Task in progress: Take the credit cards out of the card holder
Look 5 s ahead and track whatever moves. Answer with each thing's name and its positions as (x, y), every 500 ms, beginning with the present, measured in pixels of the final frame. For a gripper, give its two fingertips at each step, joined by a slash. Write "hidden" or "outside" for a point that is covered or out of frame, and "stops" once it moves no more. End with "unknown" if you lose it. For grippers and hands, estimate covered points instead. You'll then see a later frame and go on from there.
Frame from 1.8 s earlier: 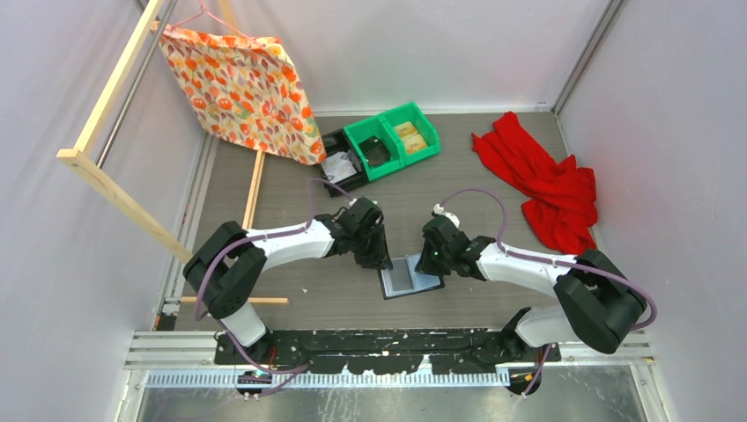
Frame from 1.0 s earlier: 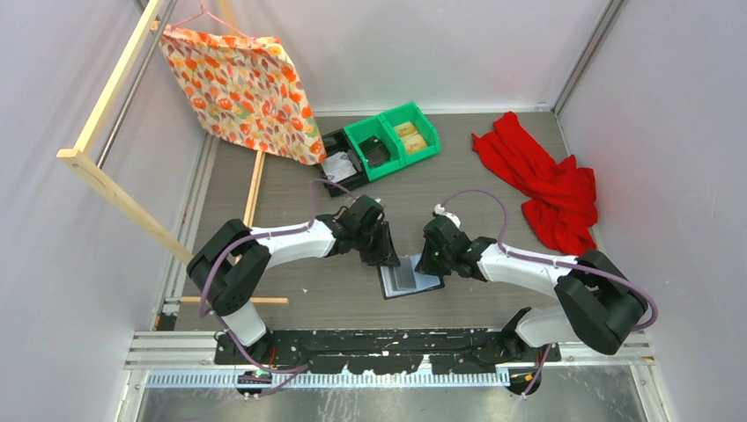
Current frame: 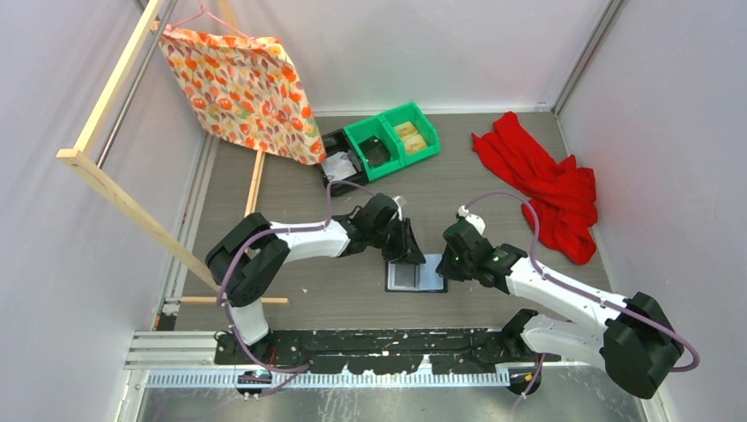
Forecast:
robot's left gripper: (419, 263)/(425, 261) (422, 265)/(434, 262) (421, 261)/(432, 258) (412, 269)/(423, 265) (413, 271)/(423, 268) (416, 271)/(423, 268) (411, 270)/(420, 267) (409, 271)/(415, 268) (409, 268)/(412, 266) (410, 266)/(410, 266) (405, 267)/(406, 267)

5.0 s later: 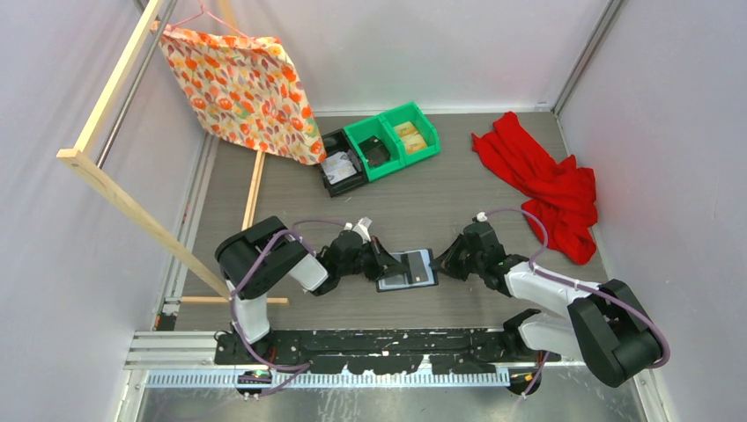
black credit card: (414, 268) (407, 270) (400, 270) (395, 268) (396, 267) (409, 267) (411, 264) (414, 258) (413, 251) (413, 246) (415, 241)
robot's left gripper: (405, 267)/(406, 267) (397, 269)/(397, 268) (391, 271)/(391, 271) (387, 267)/(387, 267) (387, 266)/(387, 266) (401, 264)/(401, 264) (403, 261)/(404, 261) (405, 253)/(406, 253) (404, 248)/(404, 248) (404, 244)/(404, 244) (389, 241)/(394, 238)
robot's right gripper: (432, 266)/(432, 266) (433, 265)/(433, 265) (439, 270)/(439, 271) (445, 274)/(445, 275) (446, 275)/(446, 275) (442, 254)/(454, 262) (425, 243)/(433, 254) (419, 244)/(424, 255) (418, 244)/(423, 254) (417, 243)/(418, 248) (418, 245)/(418, 245)

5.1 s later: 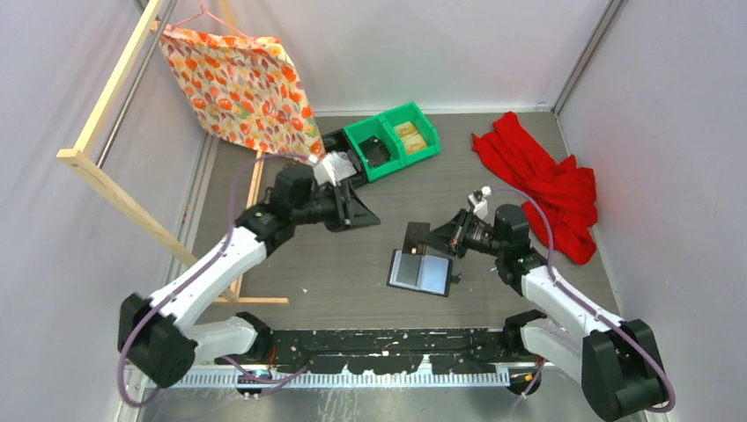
black credit card: (416, 239) (398, 159) (387, 155) (377, 152) stops
robot's left gripper: (372, 224)/(380, 221) (322, 222)/(333, 220) (310, 234)/(321, 231) (306, 239)/(317, 237) (308, 240)/(318, 238) (326, 240)/(337, 238) (383, 263)/(392, 262) (398, 267)/(406, 265) (400, 267)/(408, 265) (407, 272)/(414, 271) (407, 272)/(413, 270)
robot's right gripper: (420, 238)/(420, 238) (399, 160)/(400, 160) (382, 134)/(382, 135) (372, 134)/(372, 134) (368, 131)/(375, 144) (388, 148)/(401, 160) (434, 262)/(439, 264) (433, 265)/(435, 266) (447, 270)/(448, 270) (444, 267)/(445, 267) (443, 266)/(443, 266)

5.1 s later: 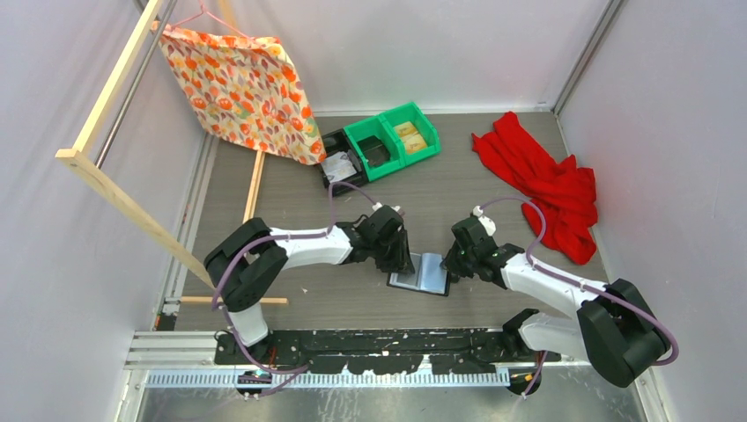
dark gray credit card: (409, 268) (409, 268) (409, 269) (411, 269) (416, 269) (421, 269) (425, 270) (429, 271) (432, 272) (440, 273) (443, 276)
robot's left gripper: (406, 271)/(413, 270) (396, 267)/(403, 266) (396, 269)/(403, 268) (400, 269)/(406, 269) (407, 268)/(410, 268) (417, 264)/(421, 264) (420, 266)/(424, 266) (425, 267)/(430, 267) (427, 268)/(433, 268) (408, 266)/(415, 267) (420, 266)/(426, 267)
robot's right gripper: (443, 266)/(443, 266) (443, 266)/(443, 266) (441, 265)/(442, 265) (441, 265)/(441, 265) (441, 265)/(441, 265) (445, 268)/(449, 270) (438, 264)/(447, 269) (431, 266)/(441, 272) (437, 273)/(447, 280) (450, 279)/(459, 285) (463, 271)/(469, 275)

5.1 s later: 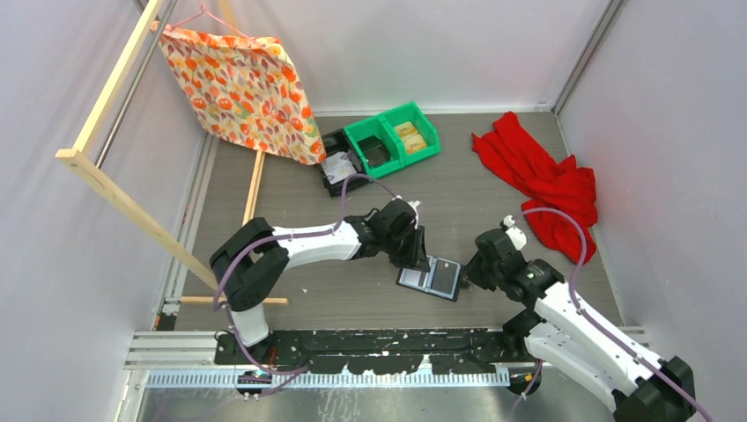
dark gray credit card: (444, 276) (443, 276) (439, 275) (435, 272) (433, 272) stops
robot's right gripper: (462, 272)/(465, 274) (458, 276)/(458, 277) (451, 273)/(451, 273) (447, 270)/(447, 271) (446, 270)/(446, 270) (446, 270)/(446, 270) (446, 270)/(446, 270) (443, 269)/(444, 269) (443, 267)/(443, 267) (443, 267)/(443, 267) (441, 267)/(448, 271)

